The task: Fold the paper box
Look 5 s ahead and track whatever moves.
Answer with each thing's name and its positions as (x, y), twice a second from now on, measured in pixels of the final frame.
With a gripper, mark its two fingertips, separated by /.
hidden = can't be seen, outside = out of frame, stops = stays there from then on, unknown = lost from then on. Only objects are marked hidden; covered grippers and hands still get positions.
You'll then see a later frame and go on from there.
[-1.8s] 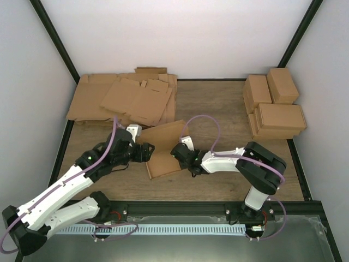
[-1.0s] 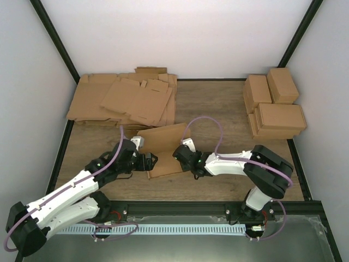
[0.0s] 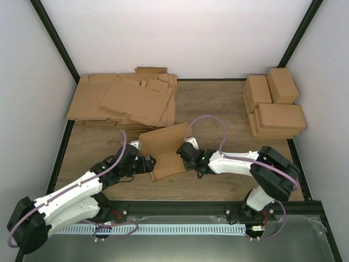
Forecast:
brown cardboard mailer box: (167, 152) (167, 152) (167, 151) (167, 150) (168, 150) (170, 149) (180, 142) stops
robot's left gripper: (141, 163)/(156, 161) (142, 164)/(155, 161) (142, 163)/(156, 160) (142, 163)/(156, 160) (140, 162)/(155, 159) (139, 161)/(154, 158) (139, 159)/(154, 156) (137, 147)/(154, 143) (142, 143)/(156, 142) (144, 129)/(155, 129) (146, 129)/(155, 130)
robot's right gripper: (187, 159)/(196, 156) (184, 149)/(193, 146) (189, 150)/(191, 149) (185, 150)/(194, 147) (190, 162)/(197, 160) (195, 159)/(197, 159) (200, 156)/(205, 156) (194, 141)/(210, 139) (204, 138)/(217, 137) (209, 134)/(219, 132) (206, 127)/(216, 124)

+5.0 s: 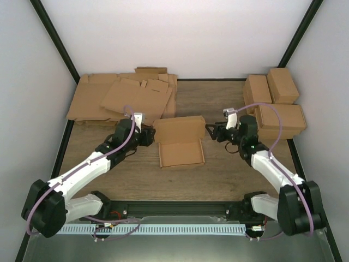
robot's left gripper: (146, 129)/(155, 130) (153, 129)/(158, 130) (151, 130)/(162, 132) (147, 153)/(155, 150) (153, 159)/(161, 155) (160, 157)/(163, 155) (164, 155)/(167, 154) (163, 151)/(164, 151) (159, 153)/(165, 153) (158, 149)/(168, 149) (160, 144)/(166, 145)
robot's right gripper: (206, 126)/(215, 124) (199, 126)/(206, 123) (197, 125)/(206, 122) (203, 134)/(215, 132) (202, 150)/(211, 150) (201, 152)/(208, 153) (200, 153)/(206, 153) (198, 155)/(204, 155) (198, 156)/(205, 155) stops

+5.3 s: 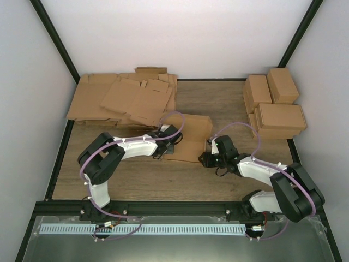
brown cardboard mailer box: (186, 138) (185, 138) (184, 138) (184, 138) (184, 138) (185, 138) (185, 139) (185, 142) (185, 145) stops
robot's left gripper: (163, 145)/(164, 145) (158, 146)/(164, 147) (150, 140)/(165, 140) (147, 122)/(161, 121) (154, 123)/(166, 123) (159, 125)/(166, 125) (163, 128)/(169, 129) (163, 131)/(167, 131) (164, 136)/(167, 136) (165, 145)/(168, 144) (163, 154)/(169, 153)
robot's right gripper: (199, 159)/(205, 159) (199, 158)/(206, 157) (200, 147)/(211, 146) (203, 123)/(215, 122) (201, 122)/(212, 121) (201, 124)/(209, 123) (198, 125)/(206, 125) (199, 127)/(206, 127) (200, 132)/(205, 132) (200, 142)/(205, 143) (201, 149)/(207, 149)

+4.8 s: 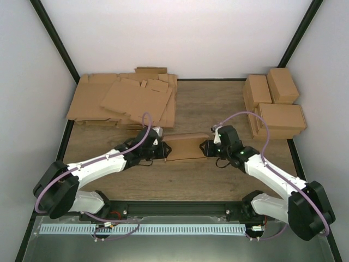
robot's left gripper: (166, 150)/(171, 149) (159, 154)/(167, 153) (153, 146)/(163, 145) (152, 137)/(163, 131) (159, 140)/(167, 134) (164, 143)/(168, 140) (164, 155)/(168, 152) (165, 156)/(169, 154) (157, 152)/(168, 149) (160, 152)/(171, 150) (162, 159)/(168, 158)
robot's right gripper: (200, 146)/(205, 146) (201, 150)/(209, 151) (203, 146)/(213, 146) (208, 118)/(224, 121) (207, 127)/(217, 131) (204, 138)/(208, 141) (204, 149)/(207, 151) (206, 154)/(208, 156) (206, 151)/(212, 153) (202, 149)/(211, 151) (203, 156)/(207, 157)

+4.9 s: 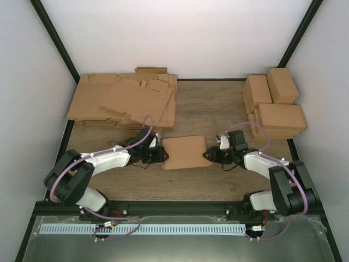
robot's left gripper: (161, 158)/(168, 156) (164, 158)/(169, 157) (165, 159)/(169, 158) (164, 158)/(168, 157) (158, 163)/(163, 163) (160, 168)/(169, 166) (155, 173)/(169, 169) (163, 174)/(173, 170) (165, 171)/(174, 168) (167, 162)/(175, 159) (165, 164)/(173, 159)
robot's right gripper: (203, 155)/(208, 157) (204, 155)/(208, 156) (204, 155)/(208, 156) (202, 155)/(206, 156) (198, 157)/(203, 158) (197, 155)/(208, 157) (196, 159)/(210, 161) (194, 160)/(206, 162) (194, 161)/(206, 162) (194, 151)/(206, 152) (192, 143)/(204, 145)

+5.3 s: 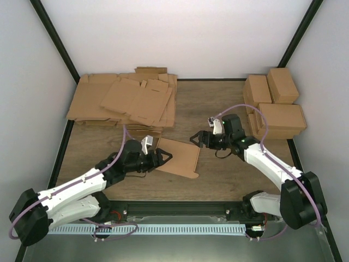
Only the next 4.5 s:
brown cardboard mailer box: (177, 158) (176, 158) (174, 161) (173, 164) (171, 174) (171, 175) (171, 174) (169, 171) (168, 168) (169, 166)
robot's left gripper: (164, 161)/(172, 156) (159, 164)/(170, 160) (158, 167)/(169, 163) (155, 170)/(166, 166) (157, 169)/(169, 165) (156, 179)/(166, 175) (153, 188)/(164, 182) (154, 188)/(165, 183) (157, 186)/(167, 180) (148, 176)/(152, 172)
robot's right gripper: (190, 139)/(202, 142) (190, 142)/(202, 142) (181, 142)/(188, 141) (180, 143)/(186, 142) (192, 168)/(196, 168) (187, 158)/(192, 158) (186, 164)/(190, 164) (185, 167)/(188, 167) (186, 165)/(188, 165) (187, 163)/(188, 163)

